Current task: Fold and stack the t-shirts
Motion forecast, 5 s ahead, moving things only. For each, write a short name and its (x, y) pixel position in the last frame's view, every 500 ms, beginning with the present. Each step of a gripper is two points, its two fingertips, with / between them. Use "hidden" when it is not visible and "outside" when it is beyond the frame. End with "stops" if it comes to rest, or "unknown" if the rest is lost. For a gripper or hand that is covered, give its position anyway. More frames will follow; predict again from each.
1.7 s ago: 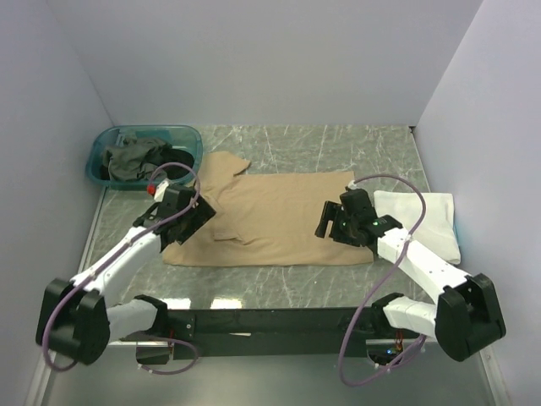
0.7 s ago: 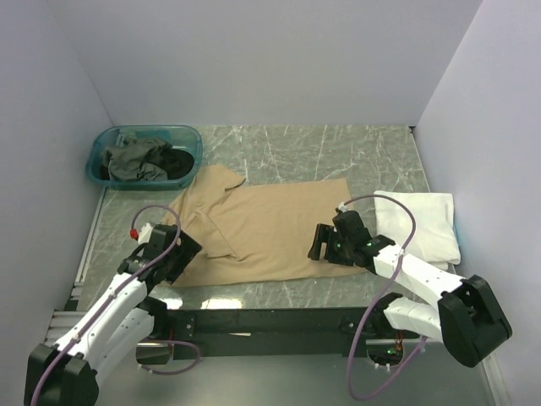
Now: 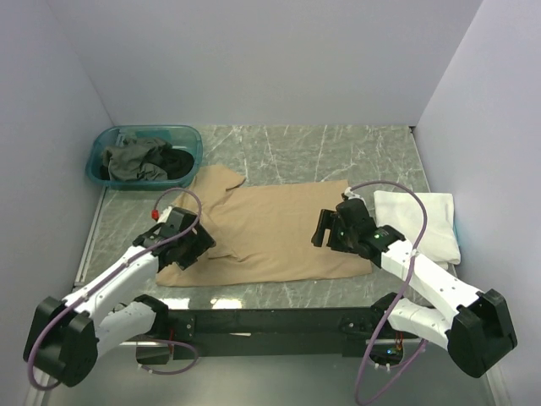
tan t-shirt: (265, 232) (265, 232) (265, 232) (265, 232) (265, 232) (265, 232) (265, 232) (265, 232) (263, 239) (262, 253) (262, 255)
robot's left gripper: (196, 258)/(213, 244) (206, 256)/(213, 251) (211, 253)/(211, 253) (220, 236)/(220, 236) (235, 224)/(235, 224) (247, 221)/(247, 221) (235, 218)/(263, 218) (203, 242)/(229, 231) (202, 264)/(224, 247) (198, 289)/(219, 268) (199, 204)/(225, 188)
robot's right gripper: (313, 240)/(336, 244) (316, 242)/(341, 246) (321, 241)/(345, 246) (323, 240)/(347, 246) (326, 240)/(350, 246) (328, 241)/(352, 246) (326, 241)/(350, 246) (298, 253)/(322, 251) (291, 269)/(316, 265) (302, 285)/(327, 283) (312, 227)/(339, 232)

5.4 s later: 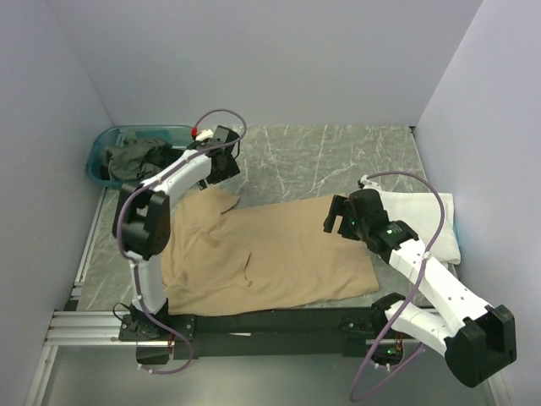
tan t-shirt: (262, 255) (262, 255) (262, 255) (262, 255) (262, 256) (263, 256) (264, 257) (265, 258) (268, 263) (270, 268) (270, 271)
robot's left gripper: (207, 186)/(229, 176) (209, 191)/(222, 186) (208, 194)/(209, 193) (208, 188)/(208, 188) (203, 192)/(203, 192) (205, 198)/(205, 198) (204, 201)/(204, 201) (202, 208)/(202, 208) (198, 231)/(198, 231) (194, 247)/(194, 247) (192, 262)/(192, 262)
robot's right gripper: (325, 223)/(352, 229) (328, 226)/(354, 233) (330, 226)/(356, 233) (331, 203)/(357, 211) (332, 189)/(355, 196) (337, 195)/(353, 199) (344, 198)/(346, 198) (346, 200)/(347, 201) (353, 211)/(354, 211) (359, 221)/(359, 221) (361, 225)/(361, 226)

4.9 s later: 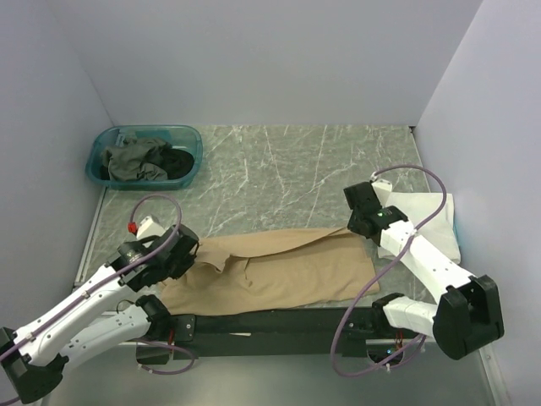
tan t-shirt: (270, 271) (270, 272) (270, 272) (270, 272) (270, 272) (270, 272) (270, 271) (270, 269) (280, 244) (289, 220) (290, 212)
robot's left gripper: (192, 260)/(192, 260) (193, 275)/(193, 275) (186, 294)/(210, 273) (206, 268)/(232, 252) (190, 286)/(217, 270) (180, 289)/(204, 267) (198, 260)/(223, 240) (194, 272)/(216, 252) (226, 218)/(249, 206) (280, 160)/(299, 147) (285, 152)/(300, 138)
robot's right gripper: (360, 225)/(360, 225) (361, 236)/(365, 237) (346, 239)/(369, 249) (317, 247)/(339, 251) (315, 245)/(337, 250) (320, 243)/(342, 249) (320, 242)/(343, 248) (320, 246)/(342, 251) (318, 247)/(340, 252) (278, 284)/(300, 282) (273, 286)/(295, 283)

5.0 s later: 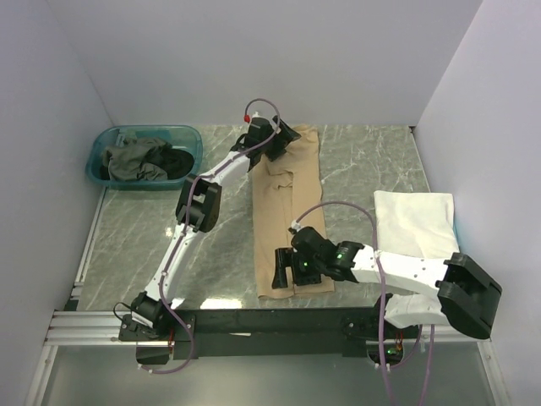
tan t-shirt: (290, 212) (290, 212) (290, 212) (290, 212) (290, 212) (290, 216) (289, 219) (289, 204) (288, 193) (288, 188) (287, 187)
robot's left gripper: (285, 152)/(300, 138) (289, 147)/(309, 136) (264, 250)/(289, 247) (243, 292)/(265, 285) (258, 294)/(262, 293) (259, 294)/(259, 294) (259, 300)/(259, 300) (259, 256)/(259, 256) (260, 214)/(260, 214) (259, 195)/(259, 195) (261, 190)/(261, 190)
robot's right gripper: (273, 286)/(295, 283) (294, 248)/(320, 251) (317, 263)/(343, 268) (317, 270)/(343, 277) (319, 277)/(339, 283) (326, 288)/(326, 288) (321, 294)/(321, 294) (319, 258)/(319, 258) (324, 217)/(324, 217) (322, 199)/(322, 199) (320, 195)/(320, 195)

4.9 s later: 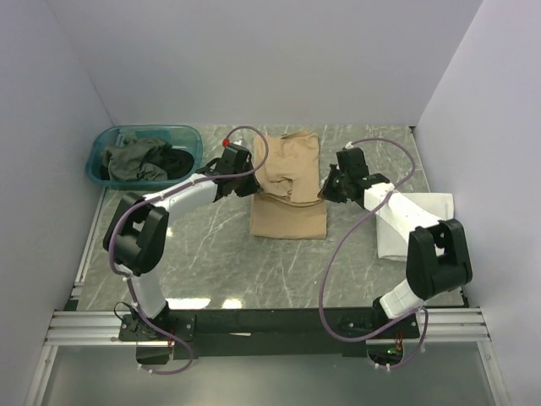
tan t-shirt: (287, 187) (287, 186) (287, 186) (287, 186) (287, 186) (287, 186) (287, 193) (284, 219) (282, 229) (278, 216) (277, 211)
robot's left gripper: (261, 190)/(261, 190) (257, 192)/(258, 191) (239, 194)/(262, 183) (232, 231)/(255, 221) (245, 235)/(255, 231) (252, 232)/(252, 232) (252, 234)/(252, 234) (244, 277)/(244, 277) (241, 277)/(241, 277) (235, 224)/(235, 224) (233, 192)/(233, 192)
robot's right gripper: (320, 195)/(320, 195) (317, 190)/(319, 190) (313, 184)/(334, 192) (313, 231)/(335, 237) (315, 235)/(334, 242) (317, 236)/(327, 240) (321, 238)/(321, 238) (322, 275)/(322, 275) (325, 271)/(325, 271) (325, 230)/(325, 230) (321, 201)/(321, 201)

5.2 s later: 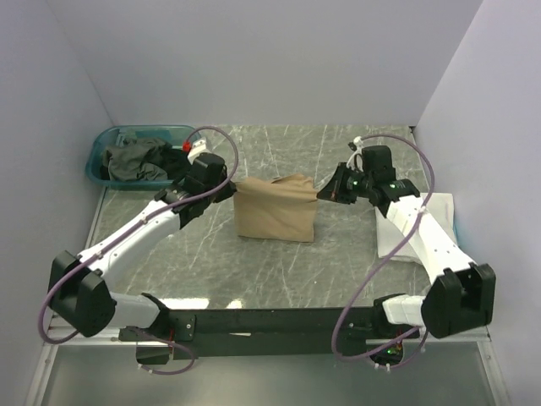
tan t-shirt: (276, 209) (276, 206) (275, 202) (275, 202) (275, 202) (276, 202) (276, 202) (276, 202) (275, 202) (303, 209) (346, 219)
robot's left gripper: (233, 185)/(233, 185) (236, 176)/(236, 176) (239, 174)/(239, 174) (230, 173)/(252, 163) (244, 198)/(267, 189) (241, 224)/(264, 215) (224, 204)/(248, 193) (194, 233)/(217, 219) (191, 240)/(214, 225) stops
robot's right gripper: (319, 195)/(319, 195) (316, 186)/(316, 186) (313, 180)/(313, 180) (315, 166)/(331, 174) (286, 208)/(301, 212) (292, 223)/(305, 229) (306, 205)/(325, 211) (308, 195)/(328, 200) (301, 205)/(306, 206) (324, 213)/(324, 213) (379, 214)/(379, 214)

